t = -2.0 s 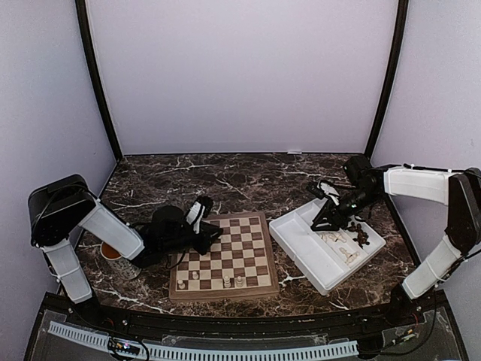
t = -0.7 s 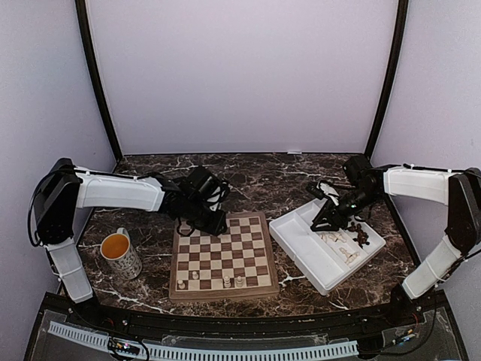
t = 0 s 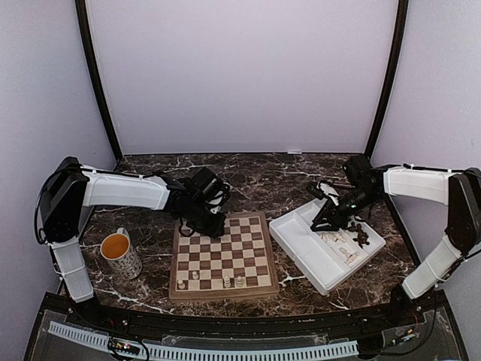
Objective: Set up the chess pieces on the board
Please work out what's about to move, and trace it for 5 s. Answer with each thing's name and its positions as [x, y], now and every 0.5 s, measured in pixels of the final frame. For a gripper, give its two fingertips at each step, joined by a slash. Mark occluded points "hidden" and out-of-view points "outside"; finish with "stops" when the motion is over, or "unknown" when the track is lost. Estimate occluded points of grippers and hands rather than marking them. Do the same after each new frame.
white pawn: hidden [219, 235] [196, 241] [182, 262] [182, 272] stops
robot's left gripper: [217, 232]/[223, 233] [218, 229]/[221, 230] [198, 232]/[201, 234] [179, 259]/[182, 261] [182, 267]/[185, 269] [184, 268]/[187, 270] [179, 267]/[188, 272] [201, 201]/[212, 207] [232, 188]/[243, 193] stops
robot's right gripper: [312, 229]/[315, 223] [312, 229]/[315, 223] [312, 229]/[315, 223] [312, 230]/[314, 223] [312, 230]/[315, 223] [312, 230]/[315, 223] [312, 230]/[315, 223] [332, 220]/[335, 215] [336, 238]/[338, 233] [335, 239]/[339, 234] [330, 240]/[334, 234]

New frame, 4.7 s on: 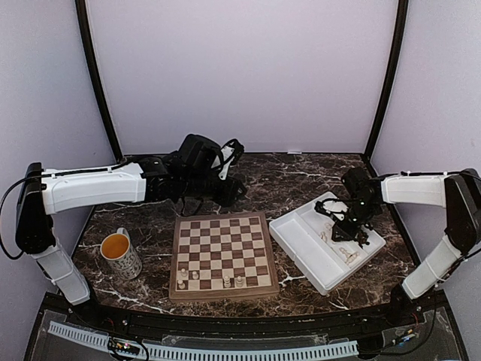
white pawn: [331, 237] [332, 239] [332, 240] [332, 237] [332, 233] [329, 226] [323, 219] [323, 219] hidden hidden hidden
robot's left gripper: [235, 187]/[246, 192] [235, 188]/[246, 192] [235, 191]/[246, 196] [235, 196]/[246, 200] [243, 194]/[253, 199] [277, 199]/[285, 205] [313, 207]/[321, 214] [317, 214]/[325, 221] [319, 215]/[322, 218] [312, 222]/[314, 224] [243, 238]/[245, 241]
robot's right gripper: [334, 239]/[337, 233] [332, 243]/[336, 237] [336, 251]/[340, 242] [338, 250]/[340, 246] [337, 237]/[338, 235] [333, 223]/[334, 222] [327, 219]/[328, 218] [327, 217]/[328, 216] [327, 217]/[328, 217] [344, 204]/[346, 204] [343, 210]/[345, 208]

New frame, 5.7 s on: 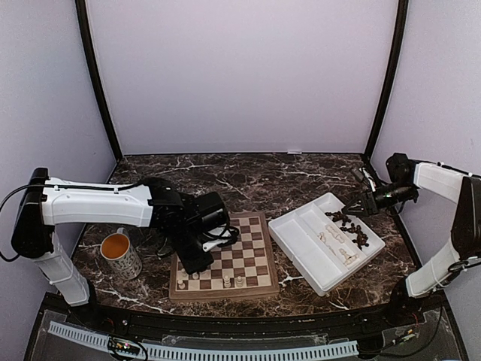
white pawn: [322, 238] [322, 238] [322, 238] [322, 238] [322, 238] [322, 238] [320, 234] [322, 227] [320, 215] stops
robot's left gripper: [202, 267]/[203, 270] [204, 269]/[206, 272] [204, 270]/[207, 273] [204, 259]/[211, 269] [231, 194]/[242, 201] [247, 192]/[258, 198] [250, 195]/[260, 200] [257, 197]/[267, 202] [296, 202]/[305, 203] [315, 208]/[322, 207] [318, 209]/[321, 209]
robot's right gripper: [343, 211]/[346, 209] [343, 211]/[346, 209] [343, 211]/[346, 209] [343, 216]/[347, 213] [339, 245]/[343, 240] [327, 242]/[332, 236] [323, 240]/[328, 235] [327, 235]/[329, 232] [325, 220]/[327, 218] stops

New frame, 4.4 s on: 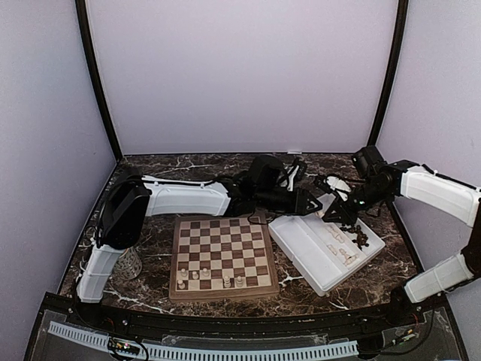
white pawn: [321, 214] [320, 217] [322, 209] hidden hidden hidden hidden hidden hidden hidden [216, 273]
white rook: [330, 229] [330, 229] [330, 229] [330, 229] [330, 229] [330, 229] [330, 229] [330, 229] [329, 228] [322, 222] [313, 215]
robot's left gripper: [313, 208]/[321, 207] [318, 209]/[321, 209] [319, 206]/[321, 205] [283, 226]/[285, 228] [228, 257]/[231, 260] [218, 261]/[220, 263] [218, 265]/[220, 268] [218, 267]/[221, 271] [214, 264]/[220, 271] [247, 203]/[258, 210] [288, 208]/[297, 207]
robot's right gripper: [324, 219]/[325, 217] [324, 219]/[326, 217] [336, 227]/[338, 225] [334, 229]/[336, 227] [334, 230]/[335, 228] [334, 230]/[335, 228] [334, 230]/[335, 228] [334, 230]/[335, 228] [333, 230]/[335, 228] [328, 218]/[329, 215] [318, 217]/[318, 212]

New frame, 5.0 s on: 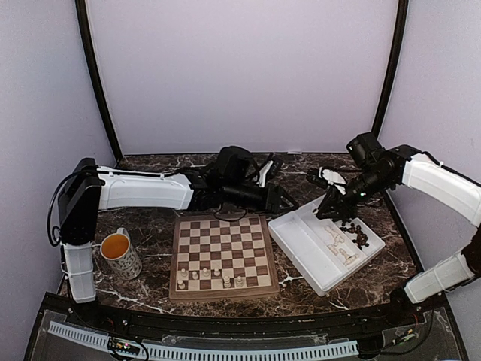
white rook: [313, 215] [306, 215] [301, 214] [301, 214] [303, 215] [303, 212] [302, 192] [303, 172] [304, 168] [306, 167] [306, 161]
robot's left gripper: [288, 208]/[297, 207] [298, 207]/[306, 203] [296, 213]/[304, 209] [297, 216]/[304, 213] [301, 216]/[305, 213] [301, 210]/[304, 208] [294, 191]/[296, 190] [295, 170]/[296, 169] [299, 171]/[300, 169] [302, 169]/[303, 167] [299, 175]/[302, 171]
robot's right gripper: [318, 217]/[318, 212] [306, 216]/[307, 212] [305, 215]/[306, 212] [305, 216]/[306, 212] [306, 217]/[307, 213] [307, 214]/[308, 205] [326, 166]/[328, 165] [319, 168]/[314, 176] [315, 166]/[310, 173] [313, 167]/[311, 170] [311, 162]/[310, 163]

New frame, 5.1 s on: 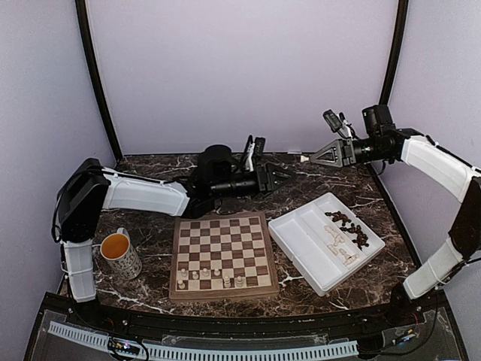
white rook: [305, 159] [282, 227] [272, 266] [265, 272] [261, 272] hidden hidden hidden hidden [264, 278] [264, 278]
robot's left gripper: [287, 180]/[294, 175] [215, 164]/[227, 160] [197, 174]/[210, 170] [196, 177]/[209, 173] [196, 179]/[209, 174] [196, 180]/[209, 176] [195, 183]/[208, 178] [196, 183]/[209, 178] [196, 185]/[209, 180] [196, 185]/[209, 180] [208, 169]/[219, 168]
robot's right gripper: [310, 160]/[310, 161] [287, 226]/[288, 223] [276, 264]/[275, 260] [269, 270]/[268, 266] [268, 275]/[267, 271] [267, 278]/[266, 273] [269, 281]/[266, 269] [267, 280]/[266, 275] [265, 279]/[263, 275] [267, 281]/[263, 268] [318, 236]/[320, 226]

